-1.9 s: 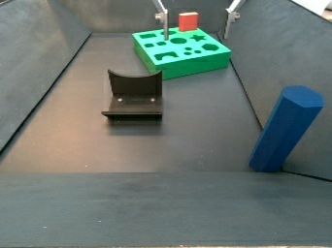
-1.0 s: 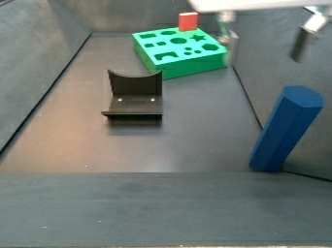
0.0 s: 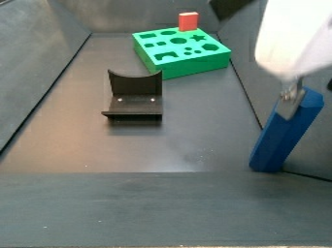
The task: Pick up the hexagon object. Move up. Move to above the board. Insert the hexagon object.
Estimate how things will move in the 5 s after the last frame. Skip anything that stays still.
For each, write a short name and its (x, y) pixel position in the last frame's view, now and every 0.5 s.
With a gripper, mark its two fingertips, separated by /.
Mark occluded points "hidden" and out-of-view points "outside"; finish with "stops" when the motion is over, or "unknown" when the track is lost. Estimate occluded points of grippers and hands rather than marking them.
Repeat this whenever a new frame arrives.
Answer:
blue hexagonal peg: (286, 128) (286, 128) (288, 123) (288, 123) (293, 111) (305, 104) (318, 100) (325, 91) (327, 81) stops
gripper: (287, 111)/(330, 93) (285, 128)/(317, 105) (294, 121)/(308, 111) (295, 122)/(309, 111) (300, 110)/(315, 100) (324, 91)/outside outside outside outside stops

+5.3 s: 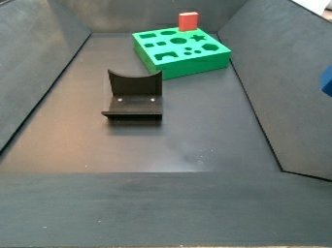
blue hexagonal peg: (327, 81) (327, 81) (327, 81) (327, 81) (325, 73) (311, 30) (262, 13) (231, 4) hidden hidden hidden

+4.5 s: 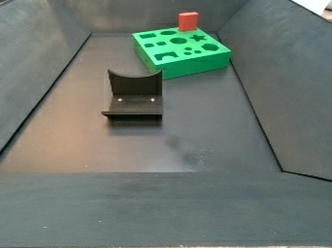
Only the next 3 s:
blue hexagonal peg: hidden hidden (209, 8) (217, 16) (215, 21) (214, 24) (212, 27)
gripper: outside outside outside outside (212, 5)/(224, 4) (214, 5)/(226, 4) (210, 8)/(223, 7)

